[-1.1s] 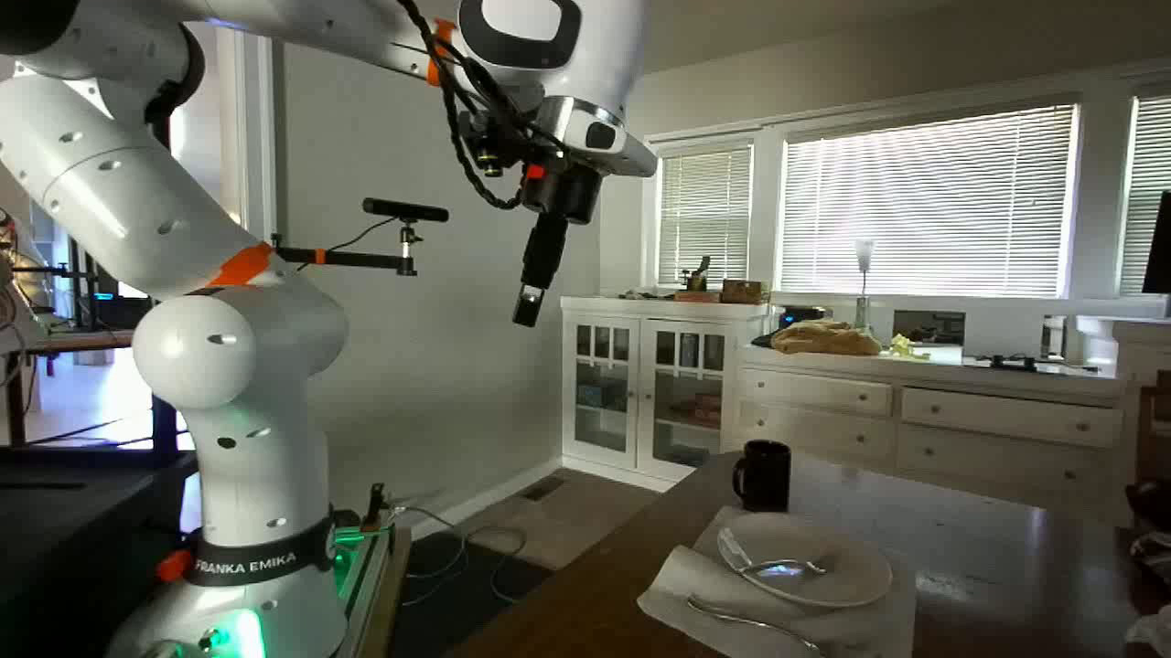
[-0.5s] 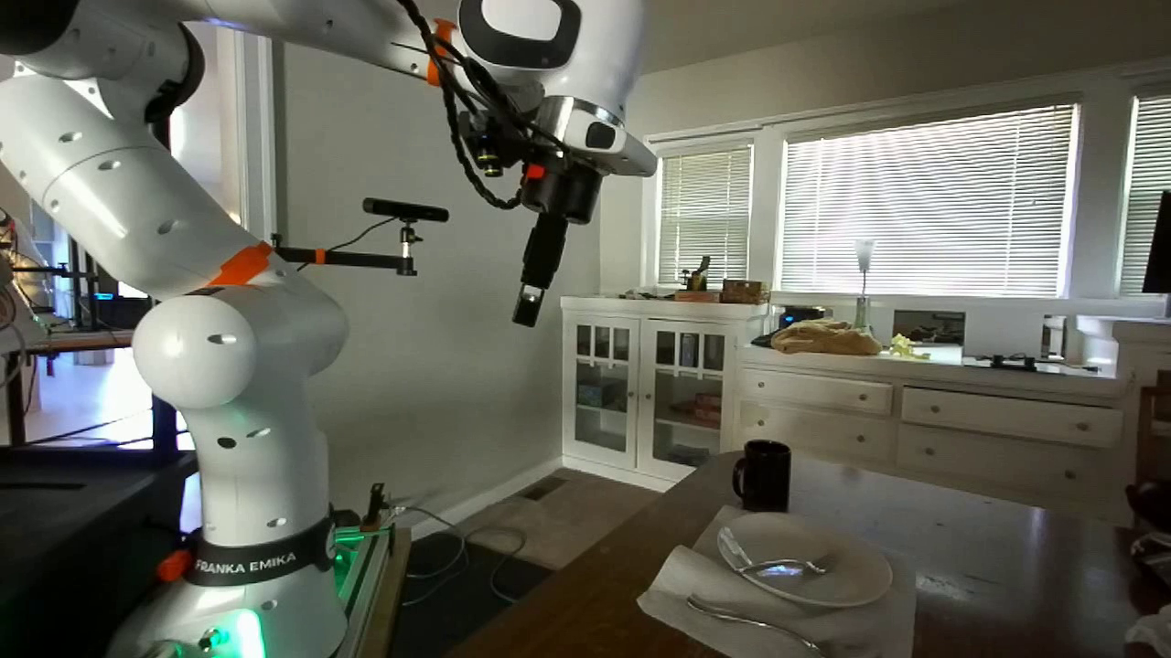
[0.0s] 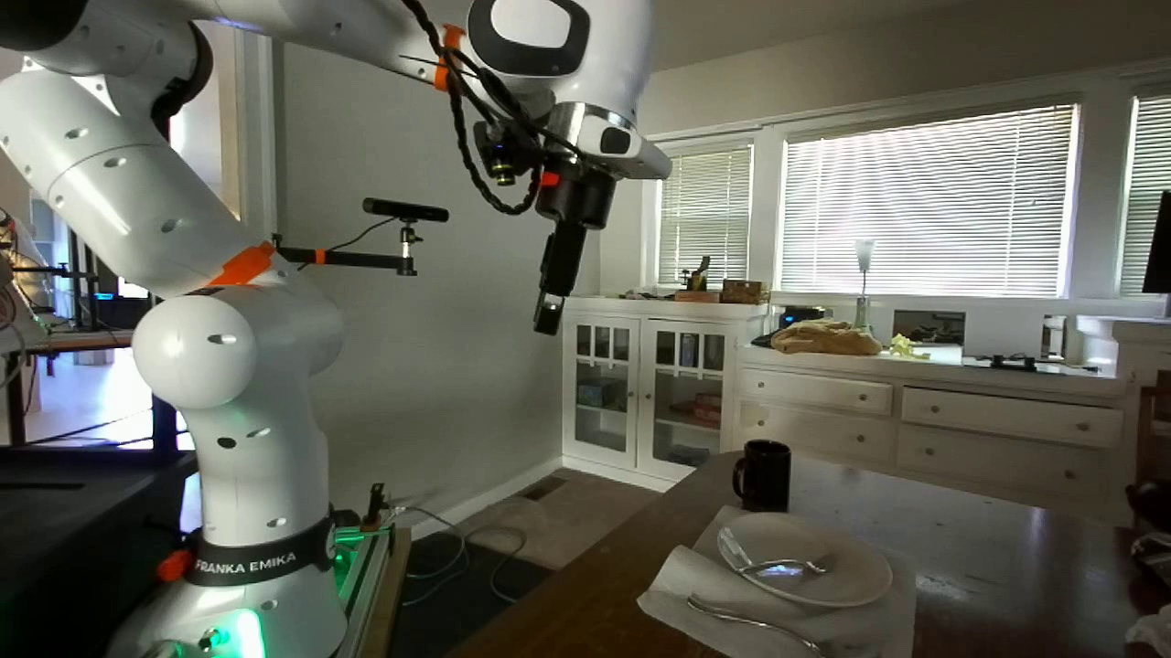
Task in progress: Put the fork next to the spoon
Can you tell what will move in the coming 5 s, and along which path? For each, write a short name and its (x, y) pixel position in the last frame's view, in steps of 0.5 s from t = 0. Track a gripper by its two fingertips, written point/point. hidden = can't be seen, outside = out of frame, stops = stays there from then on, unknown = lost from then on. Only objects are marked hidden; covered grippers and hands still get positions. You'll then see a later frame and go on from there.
gripper: (545, 334)/(543, 326) (678, 371)/(642, 362) (731, 425)/(687, 407) (757, 485)/(719, 459) (760, 478)/(722, 453) (780, 503)/(741, 474) (798, 544)/(754, 511) (809, 570)/(763, 535) (799, 569)/(776, 552) (794, 575)/(773, 558) (789, 569)/(784, 564)

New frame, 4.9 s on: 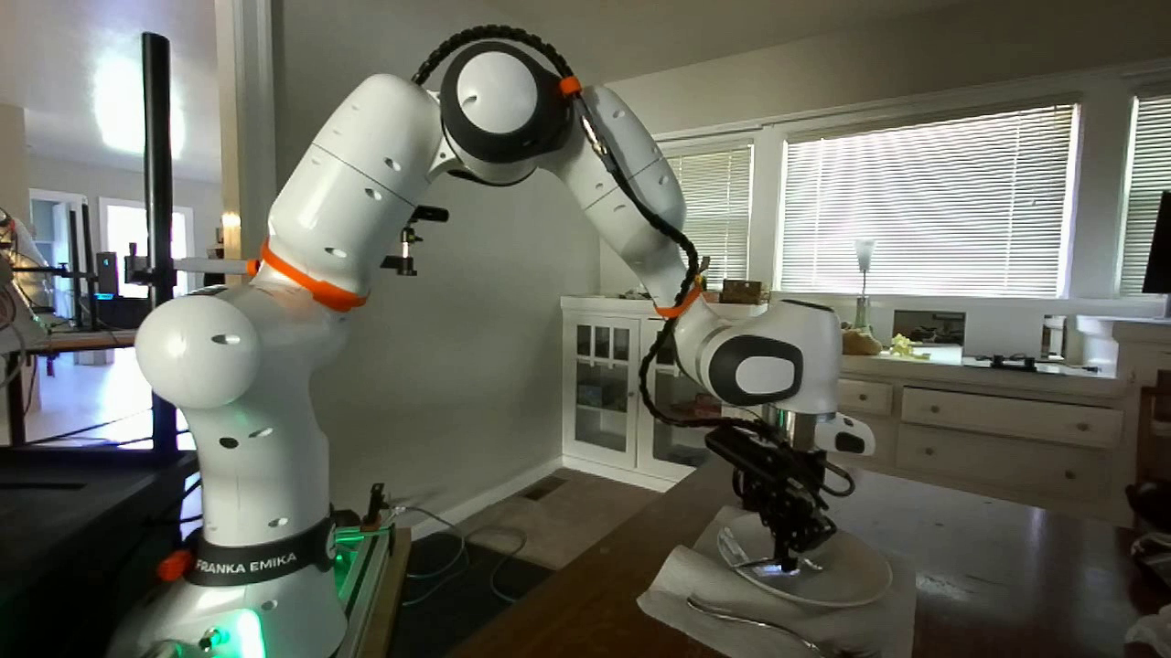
silver fork: (779, 563) (792, 553) (785, 547) (775, 578) (770, 598) (775, 599) (784, 626) (786, 639) stops
gripper: (788, 570)/(782, 565) (801, 561)/(795, 557) (794, 556)/(791, 551) (764, 573)/(763, 567) (769, 613)/(770, 606) (773, 612)/(774, 606) (786, 641)/(787, 635) outside/(788, 654) stops

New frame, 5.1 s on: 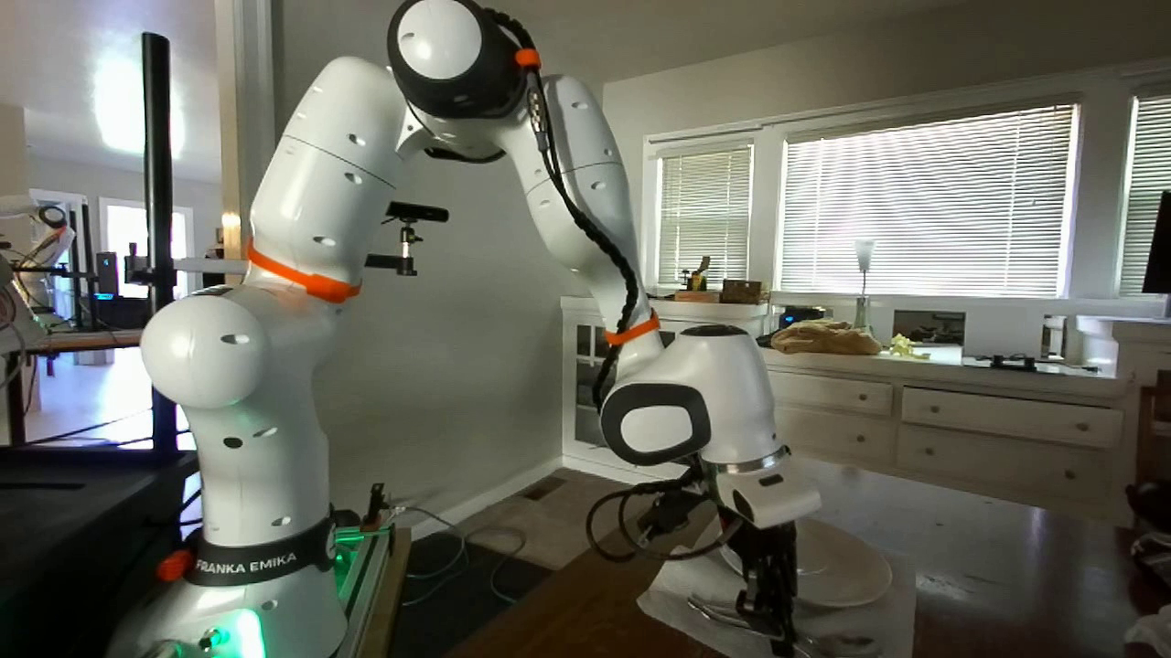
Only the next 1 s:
gripper: (784, 652)/(786, 646) outside/(794, 637) outside/(787, 614)

